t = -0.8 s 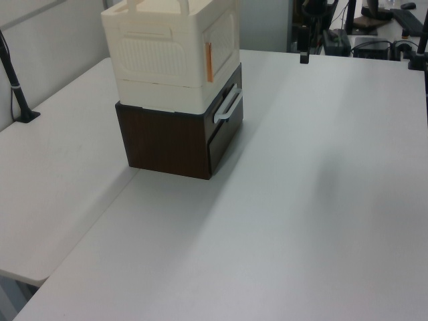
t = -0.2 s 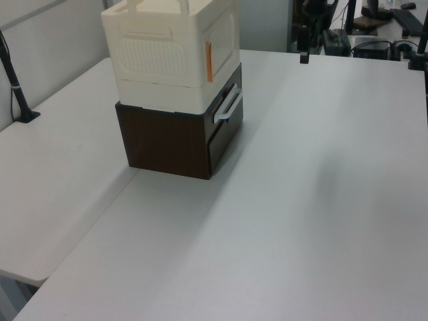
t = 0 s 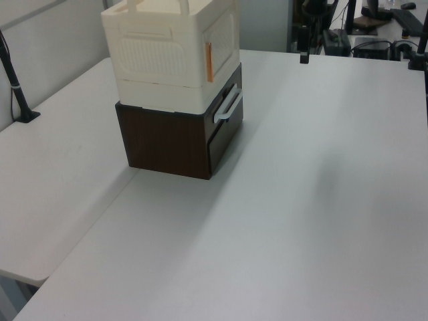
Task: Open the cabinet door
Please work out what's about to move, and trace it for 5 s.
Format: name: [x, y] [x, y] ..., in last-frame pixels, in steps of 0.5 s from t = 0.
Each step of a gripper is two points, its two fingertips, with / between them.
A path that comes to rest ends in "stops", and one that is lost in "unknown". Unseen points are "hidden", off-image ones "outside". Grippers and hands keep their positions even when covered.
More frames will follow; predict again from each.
cream cabinet door with orange handle: [221, 46] [221, 46] [221, 46] [221, 46] [221, 46] [221, 46] [222, 46] [228, 48] [245, 47] [259, 43] [269, 40]
gripper: [313, 48]/[305, 63] [313, 48]/[305, 63] [302, 49]/[294, 64] [264, 47]/[257, 62] [236, 41]/[224, 54] [217, 50]/[207, 62] [211, 56]/[208, 60] [221, 59]/[219, 61] [271, 59]/[263, 70] [312, 13]/[304, 28] outside/[288, 9]

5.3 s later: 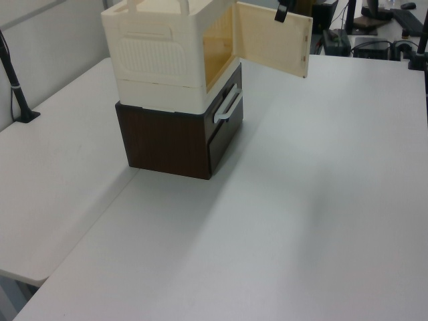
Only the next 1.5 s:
cream cabinet door with orange handle: [273, 39] [278, 34] [279, 24] [281, 28]
gripper: [288, 12]/[279, 22] [298, 23]/[289, 34] [306, 34]/[297, 47] [311, 54]/[304, 68]

